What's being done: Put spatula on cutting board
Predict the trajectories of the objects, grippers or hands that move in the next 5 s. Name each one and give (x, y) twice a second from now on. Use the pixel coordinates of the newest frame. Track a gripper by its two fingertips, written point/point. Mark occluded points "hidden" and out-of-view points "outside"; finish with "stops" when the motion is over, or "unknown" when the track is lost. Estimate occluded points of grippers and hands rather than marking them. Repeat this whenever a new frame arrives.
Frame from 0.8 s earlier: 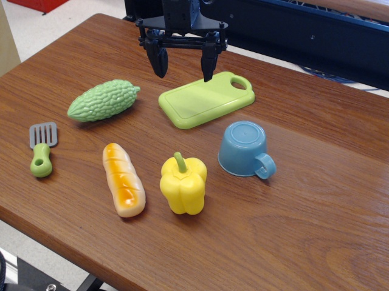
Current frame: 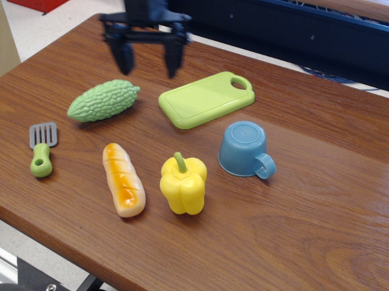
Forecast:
grey spatula with green handle: (43, 149) (43, 149) (43, 149) (43, 149) (43, 149) (43, 149) (42, 149) (43, 123) (46, 78) (108, 52) (156, 50)
black robot gripper: (126, 74)/(171, 78) (71, 86)/(117, 91) (31, 103)/(78, 109) (17, 142)/(67, 143) (13, 162)/(64, 159) (18, 171)/(63, 167) (27, 172)/(60, 169) (32, 144)/(58, 142) (34, 99)/(61, 97) (89, 67)/(113, 70) (132, 60)/(153, 66)

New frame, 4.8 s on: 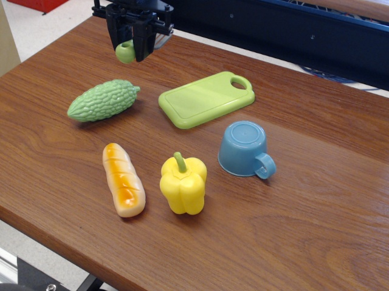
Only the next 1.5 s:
grey spatula with green handle: (143, 45) (175, 59) (196, 72) (200, 84)
black robot gripper: (119, 55)/(140, 61) (152, 67)/(173, 74) (174, 79)/(194, 87) (178, 92)/(197, 99)

